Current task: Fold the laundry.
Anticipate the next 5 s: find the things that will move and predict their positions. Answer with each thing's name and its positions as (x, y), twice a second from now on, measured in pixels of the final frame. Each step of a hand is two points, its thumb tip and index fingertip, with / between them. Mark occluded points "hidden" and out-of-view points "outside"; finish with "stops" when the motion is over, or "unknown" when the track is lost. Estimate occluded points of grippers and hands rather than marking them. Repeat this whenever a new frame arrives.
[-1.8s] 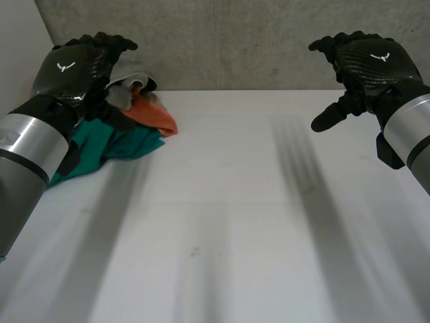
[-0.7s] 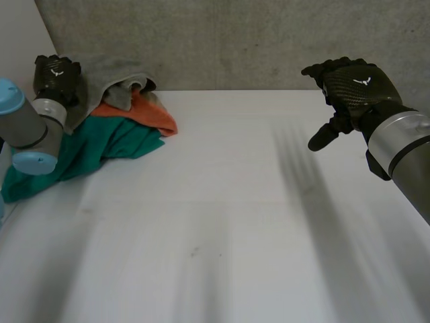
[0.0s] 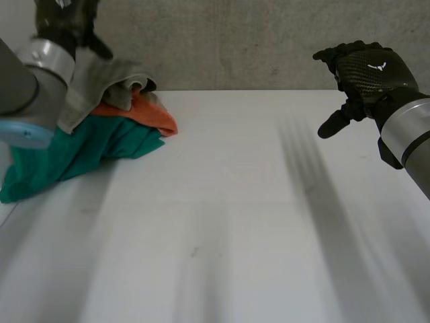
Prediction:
grey towel: (99, 89) (96, 87) (96, 32) (151, 102) (216, 195) (216, 195) (231, 179) (241, 137) (245, 118) (244, 172) (243, 173)
left robot hand: (110, 57)/(102, 0) (94, 100)/(95, 69) outside outside (163, 191)/(177, 139) (170, 179)/(180, 142) (153, 154)/(163, 131) (142, 120)/(152, 101) (144, 127)/(155, 102) (140, 222)/(159, 181) (136, 231)/(154, 191)
right robot hand: (321, 135)/(314, 57) (327, 144)/(322, 73) (333, 137)/(328, 63) (315, 175)/(305, 107) (293, 221)/(276, 161) (274, 200)/(268, 170) (321, 148)/(305, 122) (347, 116)/(327, 89) (344, 134)/(326, 108) (334, 202)/(315, 177) (334, 210)/(315, 184)

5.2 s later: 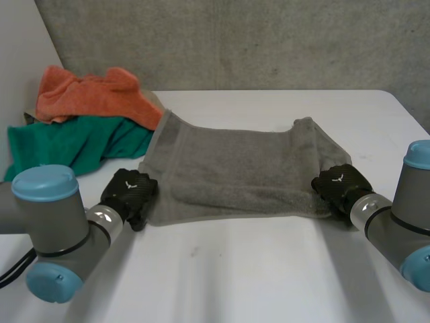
grey towel: (243, 173) (252, 171) (259, 170) (259, 168) (250, 154) (264, 83) (268, 73) (259, 156) (255, 154) (251, 153) (247, 159)
left robot hand: (138, 227)/(155, 190) (143, 202)/(157, 172) (146, 181)/(157, 157) (140, 171)/(150, 149) (123, 148)/(128, 131) outside outside (118, 164)/(126, 139) (111, 164)/(120, 141) (105, 164)/(113, 142) (99, 187)/(110, 166)
right robot hand: (334, 211)/(314, 185) (348, 216)/(328, 177) (359, 224)/(341, 176) (361, 230)/(352, 194) (369, 182)/(361, 164) outside outside (354, 209)/(341, 167) (360, 203)/(348, 169) (365, 196)/(355, 171) (378, 199)/(363, 176)

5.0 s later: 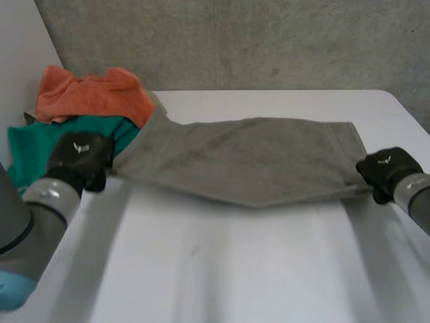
grey towel: (247, 159) (262, 201) (260, 174) (264, 178) (266, 181) (267, 184) (268, 187) (253, 188) (245, 188) stops
left robot hand: (99, 187)/(110, 166) (103, 226)/(129, 189) (151, 151)/(158, 128) (159, 170)/(174, 122) (160, 179)/(178, 120) (157, 182)/(175, 120) (153, 184)/(171, 121) (155, 179)/(172, 112) (220, 165)/(231, 97) (221, 201)/(232, 145) (238, 165)/(276, 102)
right robot hand: (378, 199)/(363, 176) (407, 218)/(382, 199) (367, 156)/(357, 137) (392, 195)/(377, 166) (391, 211)/(374, 179) (372, 212)/(354, 182) (354, 212)/(334, 185) (275, 212)/(248, 181) (277, 179)/(262, 119) (274, 215)/(259, 166) (294, 219)/(281, 168)

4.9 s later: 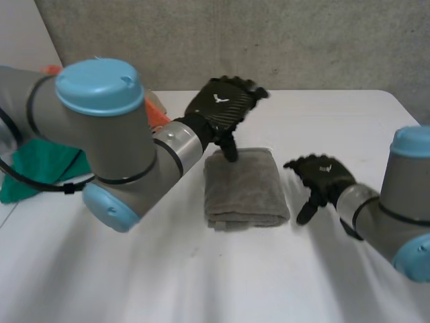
grey towel: (245, 188) (242, 188) (338, 151) (400, 133) (403, 135) stops
orange towel: (101, 100) (101, 100) (101, 100) (101, 100) (101, 100) (102, 100) (103, 77) (156, 85) (242, 205) (241, 207) (235, 202)
left robot hand: (232, 159)/(267, 95) (259, 192)/(313, 129) (261, 189)/(316, 123) (262, 193)/(316, 125) (161, 128)/(189, 60) (94, 99)/(103, 44) (85, 113)/(89, 78) outside (203, 157)/(210, 132) (217, 200)/(243, 147) (249, 222)/(271, 185)
right robot hand: (300, 221)/(285, 166) (270, 210)/(265, 178) (358, 164)/(360, 136) (423, 143)/(429, 121) (390, 163)/(371, 119) (363, 199)/(326, 143) (355, 223)/(317, 167) (358, 200)/(328, 140) (355, 194)/(333, 131) (352, 240)/(314, 176) (342, 221)/(313, 165)

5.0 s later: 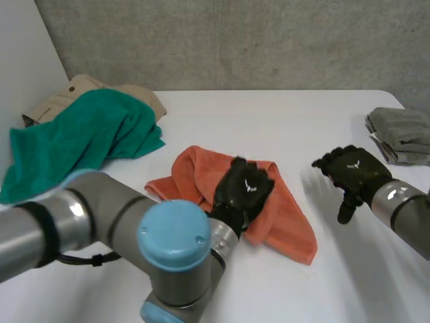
orange towel: (235, 202) (225, 212) (205, 231) (197, 225) (205, 182) (272, 200) (256, 160) (245, 164) (242, 178) stops
left robot hand: (249, 222)/(271, 185) (205, 210)/(234, 163) (181, 195)/(209, 149) (155, 164)/(180, 115) (124, 108)/(145, 50) (157, 192)/(182, 159) (167, 178)/(193, 145) (165, 192)/(201, 148) (154, 208)/(175, 161) (156, 229)/(167, 195) (156, 201)/(163, 180)
right robot hand: (342, 221)/(313, 165) (267, 199)/(255, 190) (275, 218)/(261, 180) (282, 212)/(268, 165) (286, 167)/(277, 145) (322, 158)/(306, 140) (314, 168)/(298, 141) (304, 200)/(287, 170) (301, 222)/(282, 192) (302, 223)/(282, 192) (328, 182)/(308, 133)

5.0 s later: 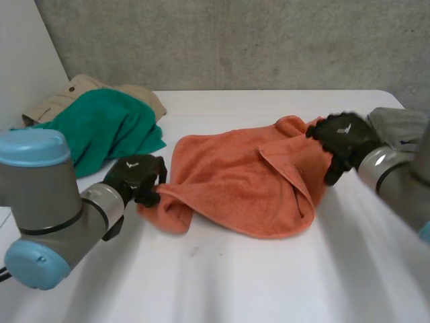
orange towel: (243, 180) (242, 180) (236, 178) (225, 174) (225, 175) (223, 174) (222, 174) (223, 164) (229, 115) (236, 67) (239, 32)
left robot hand: (156, 201)/(163, 180) (154, 200)/(160, 180) (146, 183)/(153, 164) (129, 177)/(138, 157) (134, 189)/(142, 168) (125, 179)/(133, 158) (122, 170)/(131, 150) (122, 171)/(131, 151) outside outside (107, 67)/(118, 37)
right robot hand: (328, 182)/(308, 133) (303, 159)/(263, 133) (289, 148)/(261, 129) (327, 139)/(286, 103) (259, 175)/(223, 153) (278, 163)/(243, 140) (280, 190)/(239, 169) (277, 213)/(234, 194) outside outside (375, 62)/(364, 34)

